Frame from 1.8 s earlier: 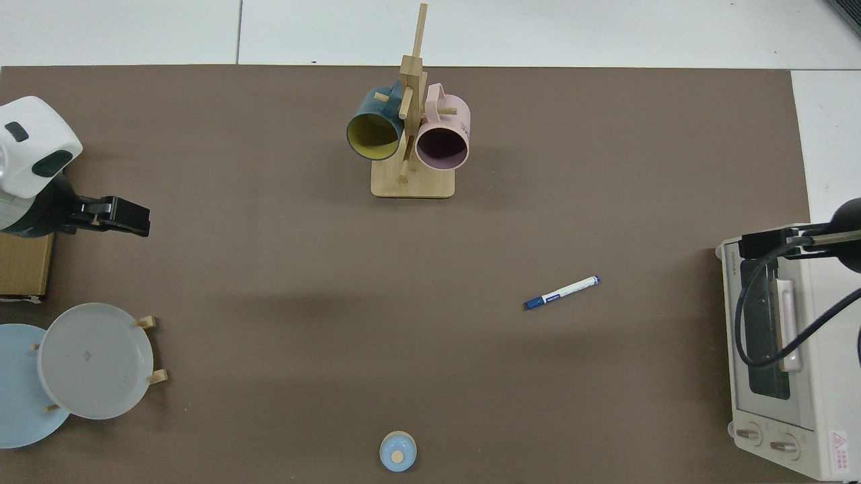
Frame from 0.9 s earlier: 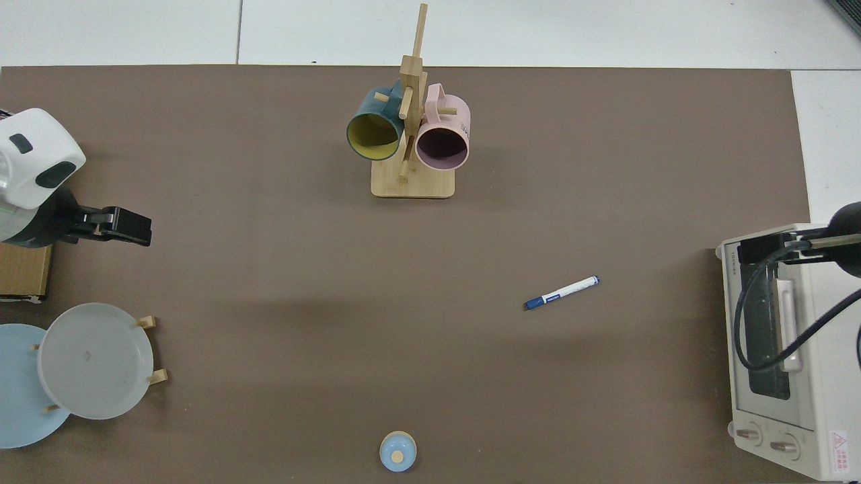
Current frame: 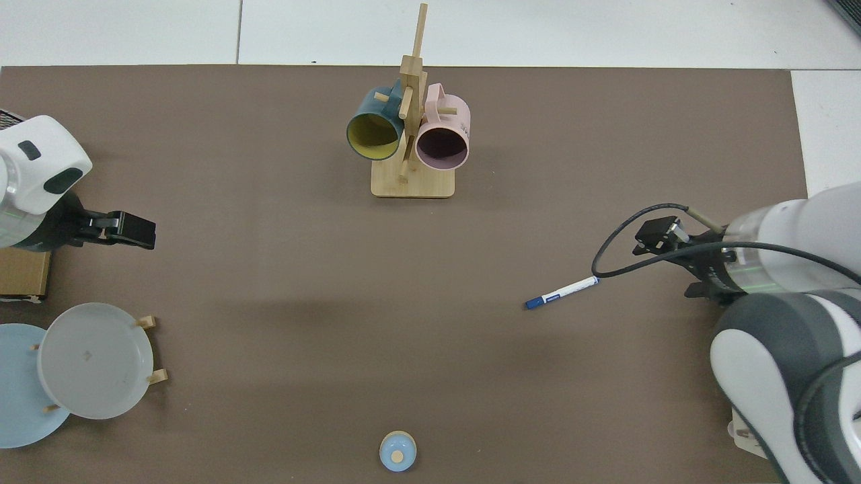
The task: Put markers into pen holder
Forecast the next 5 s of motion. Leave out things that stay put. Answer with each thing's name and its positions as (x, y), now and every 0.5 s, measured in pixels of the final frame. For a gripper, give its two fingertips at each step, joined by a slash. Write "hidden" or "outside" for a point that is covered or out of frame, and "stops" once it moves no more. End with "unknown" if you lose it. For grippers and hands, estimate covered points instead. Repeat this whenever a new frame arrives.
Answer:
white marker with blue cap: (562, 292) (562, 292) (562, 292) (562, 292) (562, 292) (559, 293) (509, 291) (414, 297) (353, 311) (336, 298) (317, 289)
robot's left gripper: (150, 242)/(83, 241) (153, 245)/(89, 244) (157, 248)/(94, 247) (158, 249)/(96, 248) (158, 249)/(96, 249) (158, 250)/(96, 247) (156, 257)/(99, 236) (147, 248)/(105, 202) (173, 256)/(153, 191) (186, 282)/(180, 208) (240, 301)/(245, 225)
robot's right gripper: (686, 290)/(638, 251) (624, 300)/(597, 254) (603, 299)/(581, 256) (601, 306)/(580, 263) (595, 303)/(579, 271) (589, 291)/(585, 283) (540, 287)/(536, 278) (442, 298)/(439, 287) (394, 320)/(393, 307) (378, 310)/(379, 297) (336, 305)/(339, 292)

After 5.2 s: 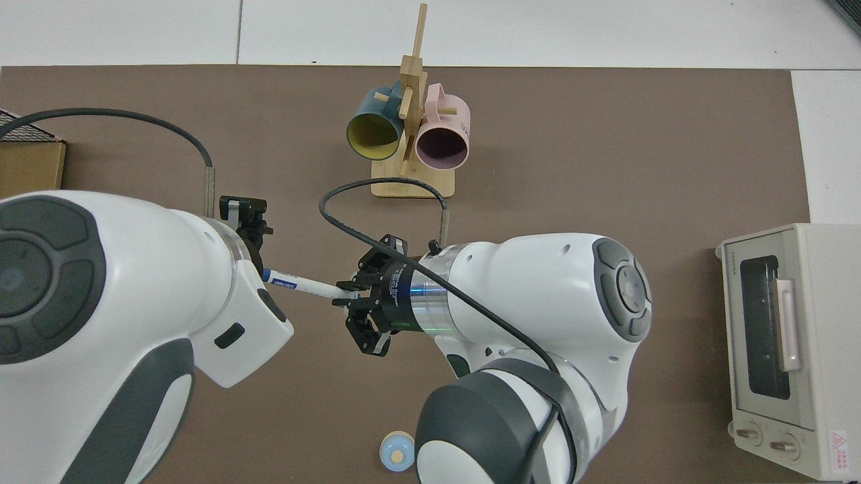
white marker with blue cap: (311, 286) (310, 287) (303, 290) (222, 270) (83, 255) (3, 263) hidden hidden hidden hidden hidden
robot's left gripper: (257, 308)/(264, 233) (286, 298)/(291, 269) (282, 294)/(285, 279) (202, 277)/(202, 262) (40, 269)/(38, 254) outside outside outside outside outside outside
robot's right gripper: (338, 303)/(341, 290) (338, 303)/(341, 290) (336, 306)/(339, 292) (398, 358)/(390, 294) (574, 326)/(534, 268) (711, 270)/(649, 251) (741, 224)/(673, 231) (786, 227)/(712, 234) (790, 227)/(718, 226) (779, 236)/(708, 235) (784, 242)/(712, 241)

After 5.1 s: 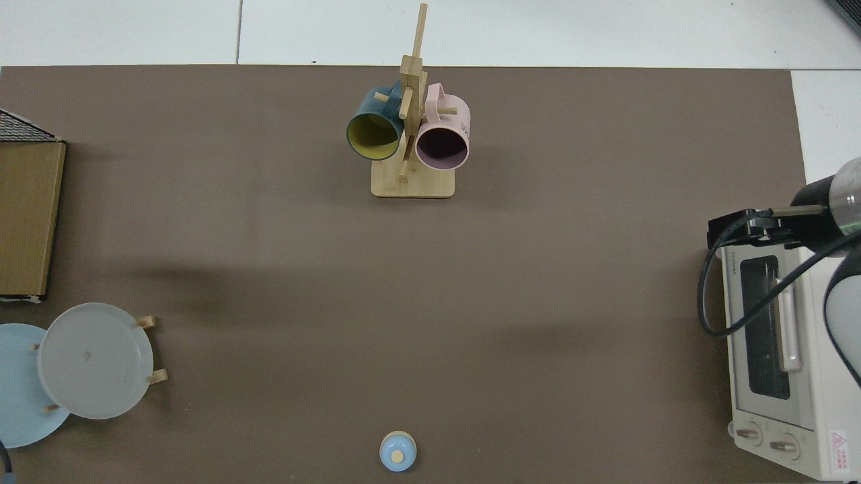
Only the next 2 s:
robot's left gripper: outside (102, 227)/(45, 202) (130, 198)/(63, 190) (122, 209)/(49, 208) (125, 231)/(54, 231)
robot's right gripper: (784, 242)/(712, 241) (802, 240)/(730, 237) stops

